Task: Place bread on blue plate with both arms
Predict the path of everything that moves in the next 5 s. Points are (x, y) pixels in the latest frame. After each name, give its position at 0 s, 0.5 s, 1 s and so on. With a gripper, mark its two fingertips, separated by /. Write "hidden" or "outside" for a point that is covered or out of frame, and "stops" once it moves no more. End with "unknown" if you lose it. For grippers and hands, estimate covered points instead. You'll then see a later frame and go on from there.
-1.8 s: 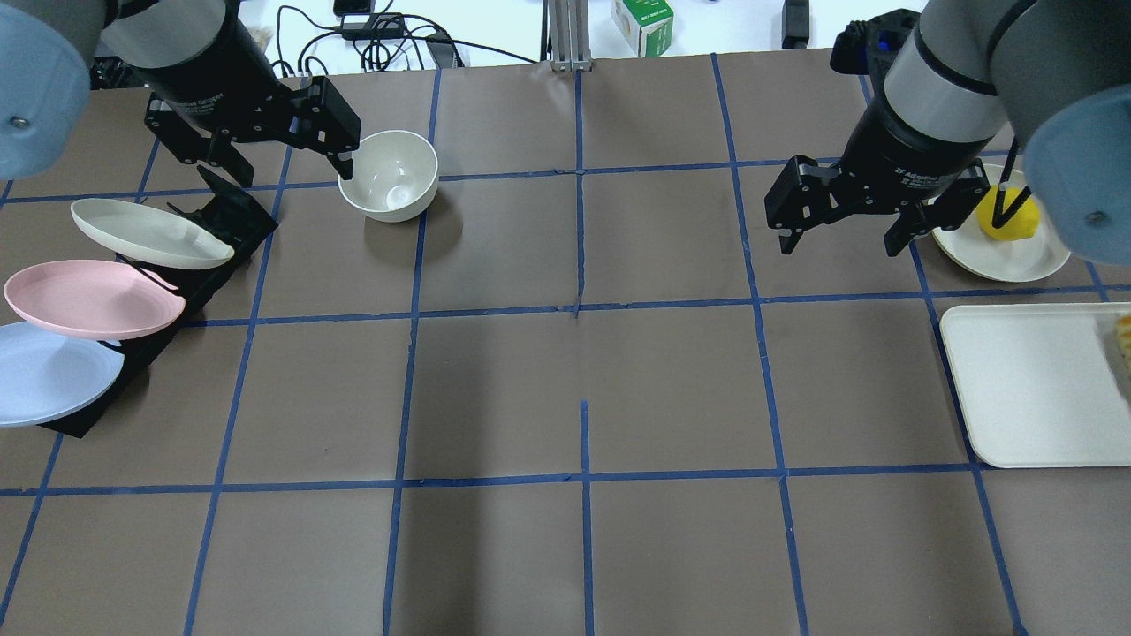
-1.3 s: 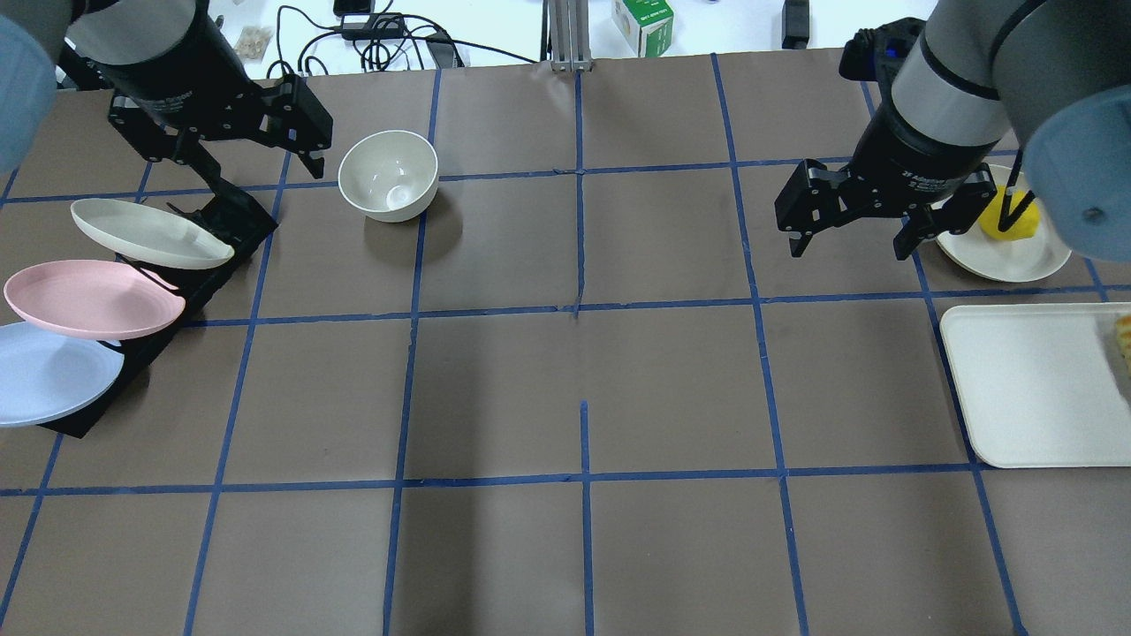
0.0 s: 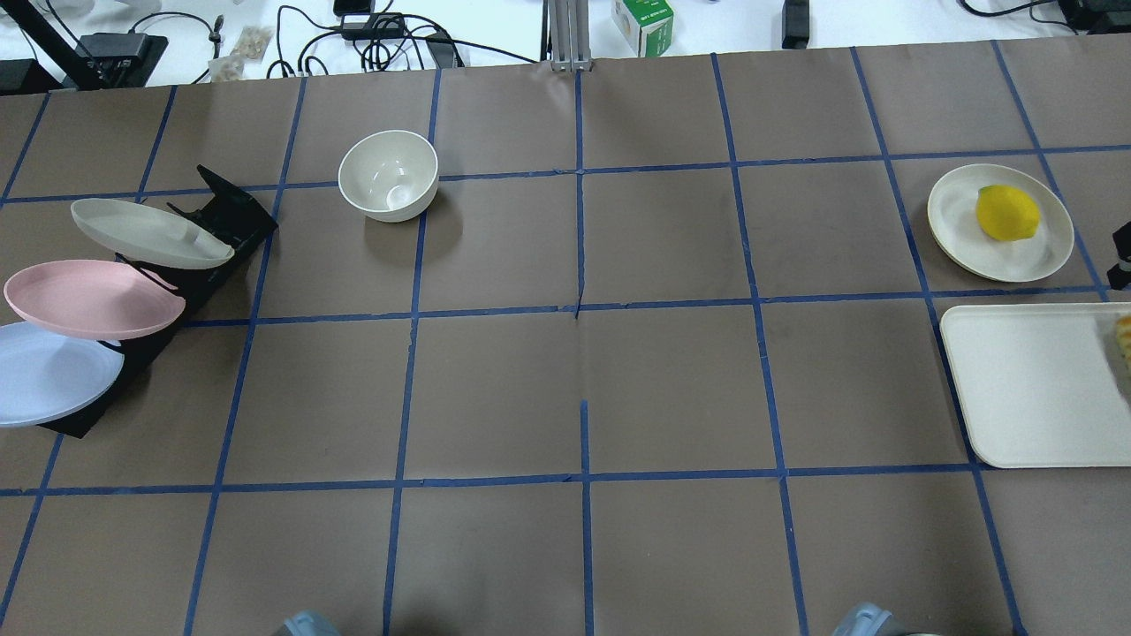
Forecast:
blue plate: (37, 375) (37, 375) (37, 375) (37, 375) (37, 375) (36, 374) (30, 370) (23, 369) hidden hidden (64, 279)
ridged golden bread: (1127, 343) (1127, 343) (1127, 343) (1127, 343) (1127, 343) (1128, 342) (1129, 322) (1110, 281) (1040, 263) (970, 246) (924, 249)
robot's right gripper: (1122, 277)/outside outside outside outside outside outside outside outside (1060, 263)/(1069, 264) (969, 243)/(979, 244) (922, 247)/(931, 247)

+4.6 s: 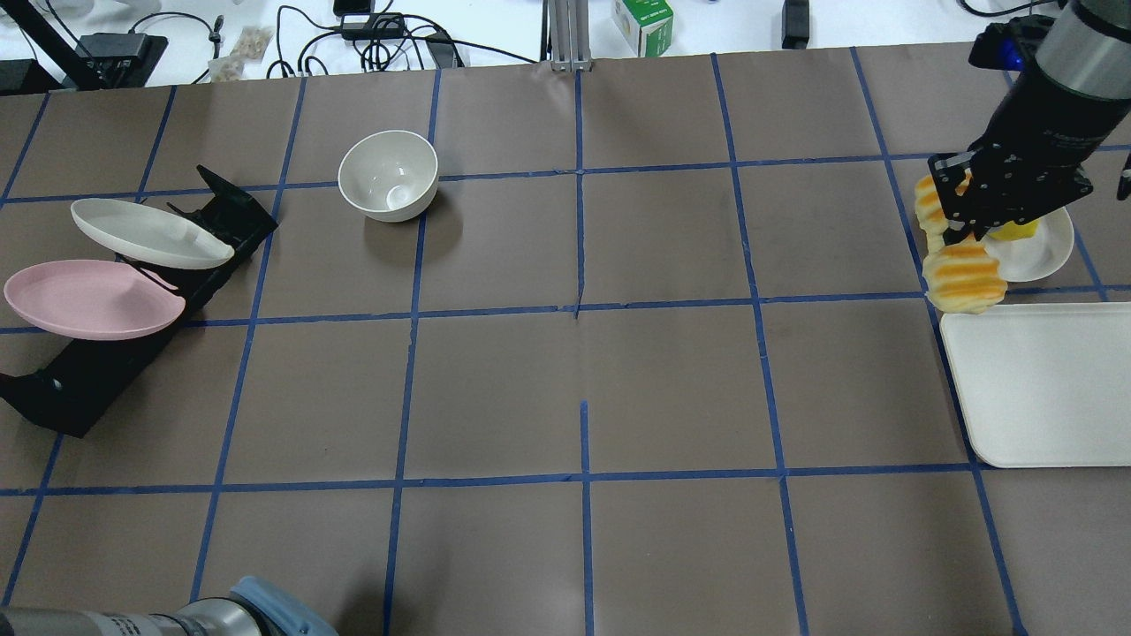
blue plate: hidden (64, 279) (289, 263) (477, 272) (539, 288) (572, 302) (580, 307) stops
ridged golden bread: (956, 246) (913, 250) (894, 255) (891, 258) (888, 261) (872, 253) (808, 245) (715, 252) (642, 276) (601, 309) (568, 335)
robot's left gripper: outside outside (211, 266)/(211, 266) (401, 275)/(401, 275) (474, 291)/(474, 291) (510, 306)/(510, 306) (516, 295)/(516, 295) (470, 258)/(509, 245) (387, 218)/(444, 199) (347, 197)/(422, 183) (335, 173)/(423, 165)
robot's right gripper: (954, 244)/(963, 244) (911, 247)/(920, 248) (888, 253)/(897, 253) (885, 256)/(894, 256) (884, 259)/(893, 259) (873, 254)/(882, 254) (818, 236)/(826, 237) (708, 236)/(716, 236) (621, 261)/(628, 262) (584, 299)/(590, 300) (570, 323)/(576, 323)

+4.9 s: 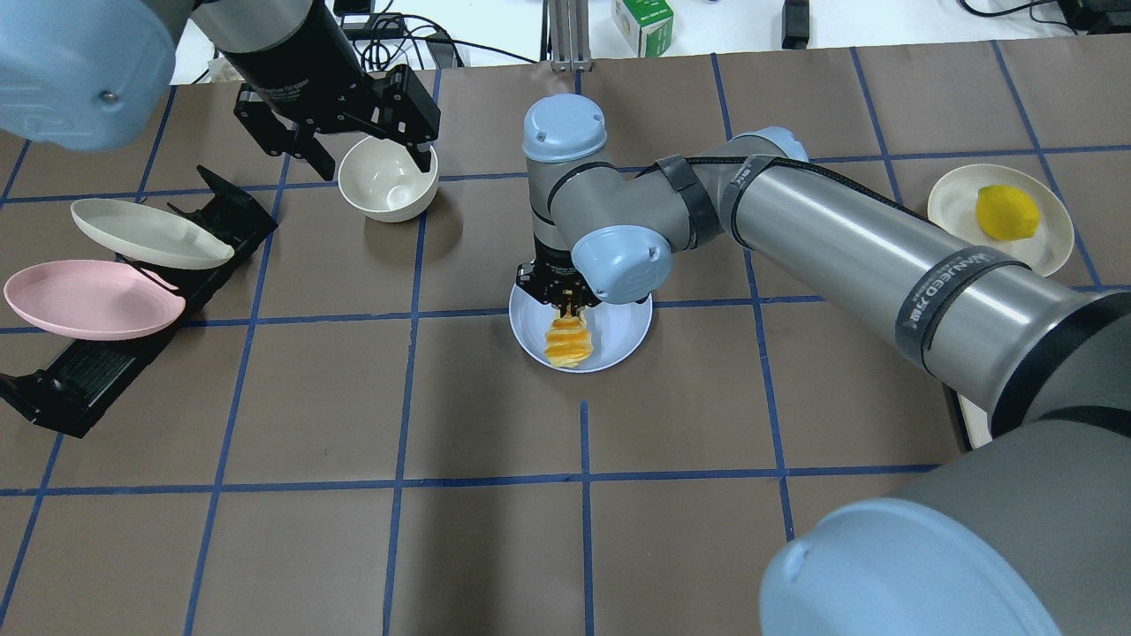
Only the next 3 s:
ridged golden bread: (567, 336) (572, 330) (578, 324) stops
robot's left gripper: (337, 174)/(425, 165) (320, 176)/(408, 168) (293, 166)/(383, 164) stops
robot's right gripper: (570, 321)/(577, 321) (569, 327)/(578, 327) (550, 308)/(601, 311) (557, 273)/(624, 278) (660, 226)/(740, 231) (773, 219)/(868, 224) (801, 221)/(903, 228)

